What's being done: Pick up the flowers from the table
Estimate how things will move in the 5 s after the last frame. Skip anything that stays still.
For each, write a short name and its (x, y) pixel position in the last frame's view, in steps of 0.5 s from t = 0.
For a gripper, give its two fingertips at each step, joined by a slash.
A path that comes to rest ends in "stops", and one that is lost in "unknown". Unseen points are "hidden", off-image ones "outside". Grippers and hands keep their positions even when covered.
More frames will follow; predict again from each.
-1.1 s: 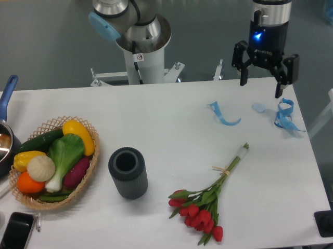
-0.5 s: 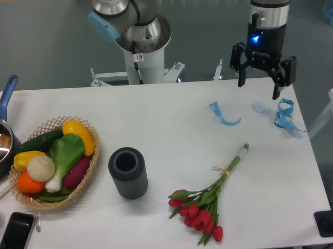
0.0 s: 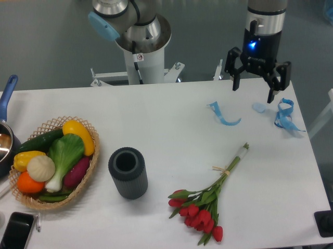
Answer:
red tulip bouquet: (207, 200) (207, 200) (207, 200) (207, 200) (207, 200) (207, 200) (207, 200) (207, 200) (207, 200) (205, 199) (216, 199)
gripper: (268, 100)/(236, 88) (254, 130)/(222, 118) (244, 147)/(215, 133) (244, 161)/(216, 147) (242, 179)/(215, 165) (229, 192)/(204, 176) (223, 196)/(199, 180) (223, 196)/(200, 180) (223, 196)/(199, 180) (218, 194)/(205, 186) (218, 194)/(209, 188)

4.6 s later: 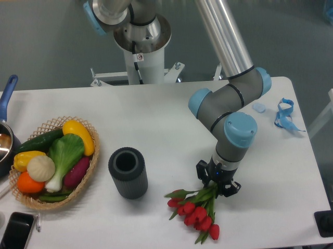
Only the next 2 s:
red tulip bouquet: (205, 199) (218, 199) (228, 198) (226, 190) (222, 176)
gripper: (217, 194)/(206, 186) (219, 194)/(211, 189) (245, 186)/(234, 182) (236, 178)/(222, 175) (231, 167)/(216, 164)

